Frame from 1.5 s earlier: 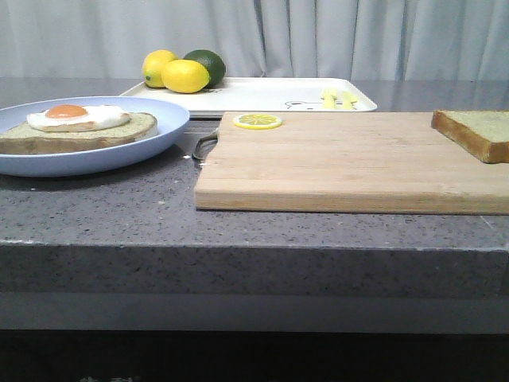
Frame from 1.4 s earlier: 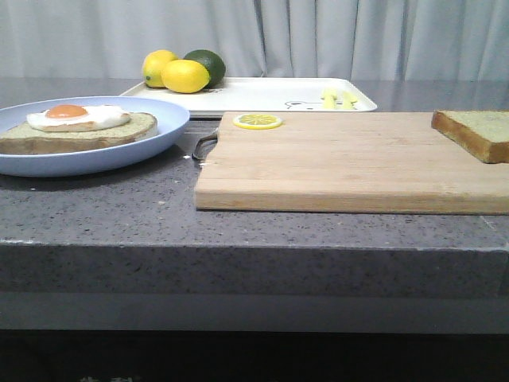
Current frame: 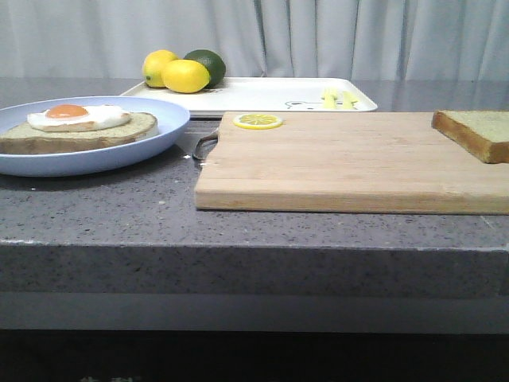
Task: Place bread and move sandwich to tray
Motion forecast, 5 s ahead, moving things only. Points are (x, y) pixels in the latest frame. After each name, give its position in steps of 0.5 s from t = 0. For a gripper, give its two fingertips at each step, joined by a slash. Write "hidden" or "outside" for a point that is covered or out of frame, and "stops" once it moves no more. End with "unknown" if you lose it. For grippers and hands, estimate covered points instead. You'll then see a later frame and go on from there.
plain bread slice: (482, 135) (482, 135) (482, 135) (482, 135) (482, 135) (482, 135) (481, 133) (478, 129) (473, 125) (346, 101) (219, 78)

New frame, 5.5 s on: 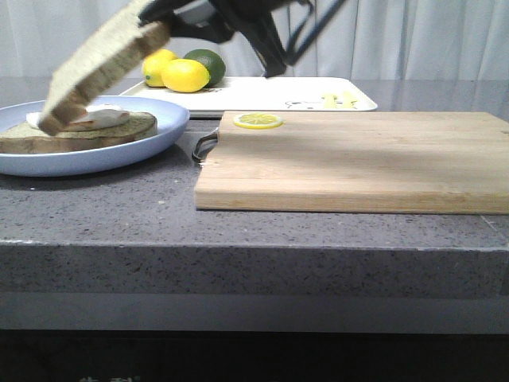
plain bread slice: (104, 68) (43, 48) (56, 81) (78, 99) (79, 101) (79, 102) (79, 103) (79, 103) (79, 103) (78, 103) (83, 80)
light blue plate: (81, 137) (81, 137) (81, 137) (81, 137) (81, 137) (81, 137) (81, 137) (81, 137) (81, 137) (80, 138) (86, 116)
bread slice with fried egg: (77, 131) (77, 131) (77, 131) (77, 131) (77, 131) (77, 131) (77, 131) (77, 131) (77, 132) (76, 133) (81, 111)
right gripper: (139, 17)/(158, 33) (76, 4)/(90, 23) (86, 39)/(102, 55) (116, 44)/(164, 67) outside outside outside outside outside outside outside

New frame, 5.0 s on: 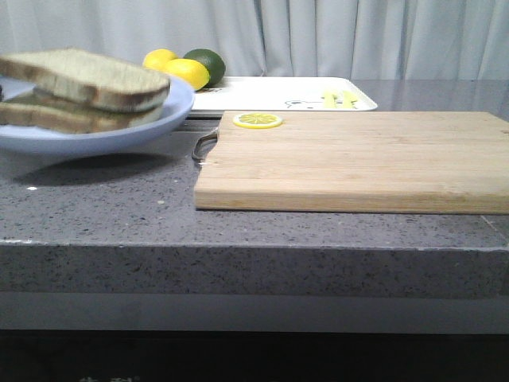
plain bread slice: (84, 80) (161, 41) (175, 57) (184, 68) stops
light blue plate: (86, 115) (159, 73) (172, 85) (179, 93) stops
bread slice with fried egg: (81, 111) (157, 65) (172, 77) (181, 84) stops
left gripper: (2, 97)/(0, 115) (87, 64)/(74, 73) (108, 72)/(90, 86) (121, 77)/(99, 93) outside outside outside outside outside outside outside

